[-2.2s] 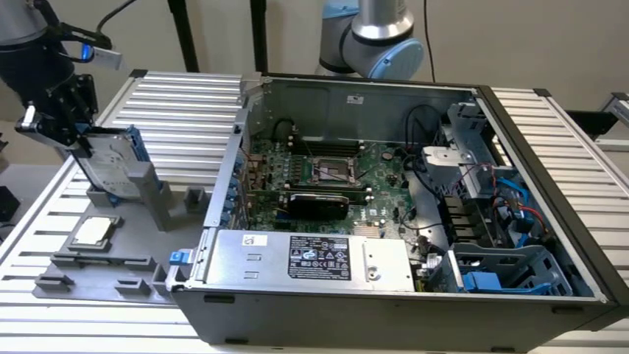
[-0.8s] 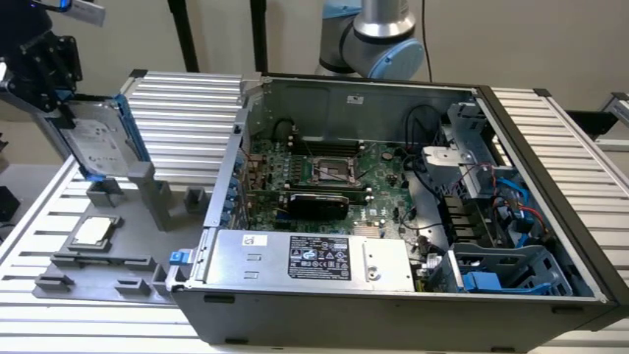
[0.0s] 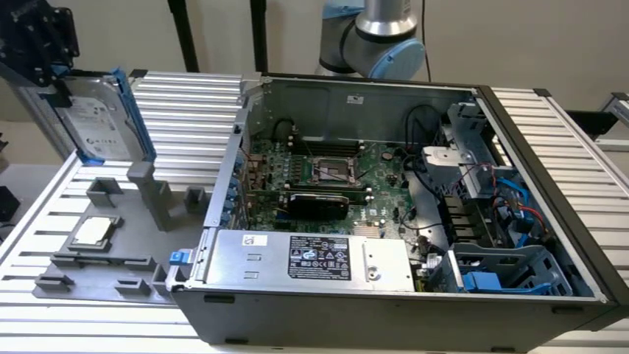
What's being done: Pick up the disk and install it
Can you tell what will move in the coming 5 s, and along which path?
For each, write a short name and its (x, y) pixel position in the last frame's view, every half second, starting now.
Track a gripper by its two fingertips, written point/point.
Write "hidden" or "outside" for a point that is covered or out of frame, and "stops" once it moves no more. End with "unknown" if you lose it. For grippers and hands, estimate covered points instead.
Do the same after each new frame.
hard disk in blue caddy: (102, 118) (110, 102) (119, 88) (133, 78) (147, 69) (162, 63) (180, 64) (198, 65) (215, 66) (233, 67) (252, 71)
gripper: (72, 97)/(72, 97) (80, 82)/(80, 82) (92, 66)/(92, 66) (103, 54)/(103, 54) (117, 44)/(117, 44) (132, 37)/(132, 37) (149, 36)/(149, 36) (168, 37)/(168, 37) (187, 38)/(187, 38) (208, 41)/(208, 41) (228, 46)/(228, 46)

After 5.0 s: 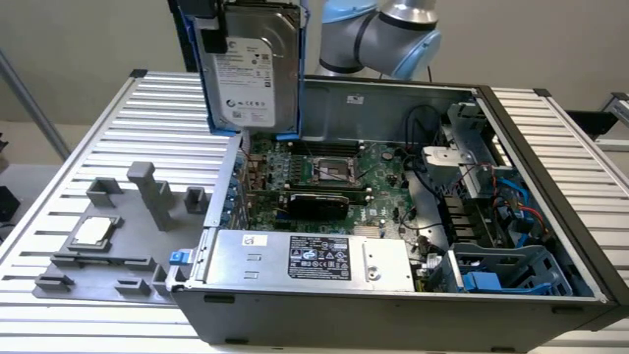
hard disk in blue caddy: (252, 71) (275, 76) (297, 81) (317, 87) (343, 93) (369, 99) (395, 105) (423, 113) (444, 121) (465, 131) (486, 142)
gripper: (228, 46)/(228, 46) (250, 50)/(250, 50) (272, 55)/(272, 55) (294, 61)/(294, 61) (318, 66)/(318, 66) (342, 72)/(342, 72) (367, 79)/(367, 79) (391, 86)/(391, 86) (414, 94)/(414, 94) (432, 103)/(432, 103) (452, 114)/(452, 114)

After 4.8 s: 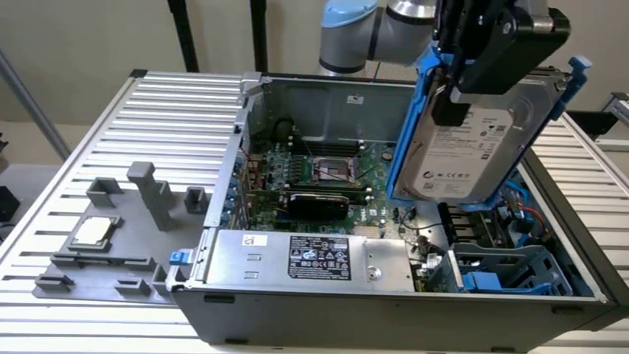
hard disk in blue caddy: (477, 137) (500, 148) (523, 159) (543, 169) (560, 178) (569, 186) (571, 191) (571, 191) (571, 191) (569, 192) (566, 196)
gripper: (444, 109)/(444, 109) (465, 120)/(465, 120) (489, 131)/(489, 131) (514, 139)/(514, 139) (538, 149)/(538, 149) (555, 158)/(555, 158) (555, 163)/(555, 163) (555, 163)/(555, 163) (555, 163)/(555, 163) (555, 163)/(555, 163) (549, 169)/(549, 169)

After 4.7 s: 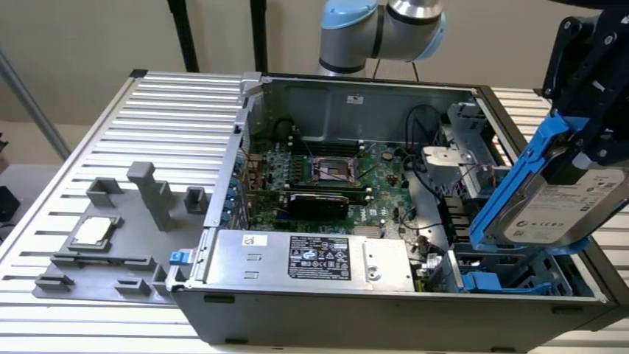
hard disk in blue caddy: (569, 193) (563, 198) (561, 201) (559, 203) (555, 207) (552, 211) (549, 215) (547, 219) stops
gripper: (553, 165)/(553, 165) (547, 171)/(547, 171) (546, 172)/(546, 172) (543, 176)/(543, 176) (542, 179)/(542, 179) (540, 183)/(540, 183) (537, 187)/(537, 187) (535, 190)/(535, 190) (532, 194)/(532, 194) (529, 197)/(529, 197) (532, 192)/(532, 192)

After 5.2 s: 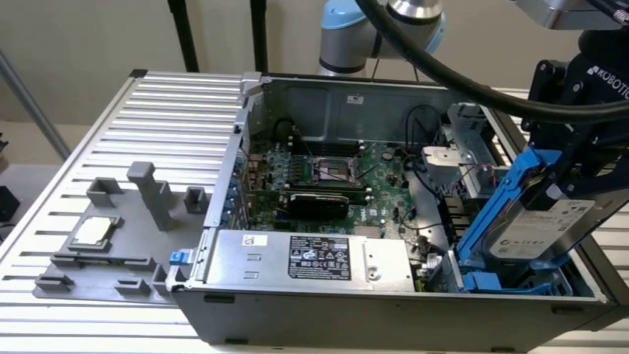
hard disk in blue caddy: (546, 218) (545, 219) (544, 220) (544, 221) (541, 224) (537, 228) (533, 232) (529, 236) (525, 240) (521, 244) (515, 250)
gripper: (532, 191)/(532, 191) (531, 191)/(531, 191) (529, 192)/(529, 192) (532, 193)/(532, 193) (528, 197)/(528, 197) (526, 200)/(526, 200) (522, 204)/(522, 204) (518, 209)/(518, 209) (513, 214)/(513, 214) (509, 220)/(509, 220) (504, 225)/(504, 225)

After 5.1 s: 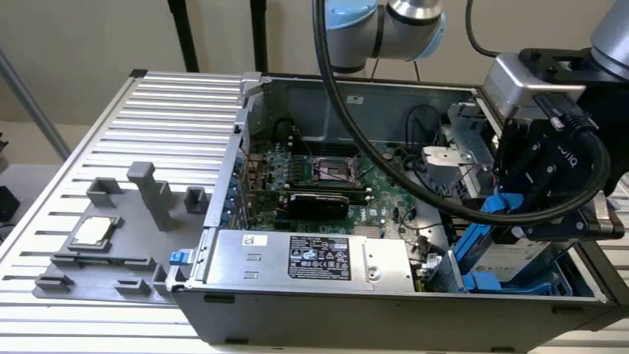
hard disk in blue caddy: (514, 251) (511, 254) (507, 258) (502, 263) (494, 274) (486, 286) stops
gripper: (504, 226)/(504, 226) (500, 231)/(500, 231) (495, 236)/(495, 236) (492, 240)/(492, 240) (488, 245)/(488, 245) (478, 209)/(509, 276) (478, 209)/(510, 276) (478, 209)/(510, 276) (478, 209)/(510, 277) (487, 247)/(487, 247) (496, 238)/(496, 238)

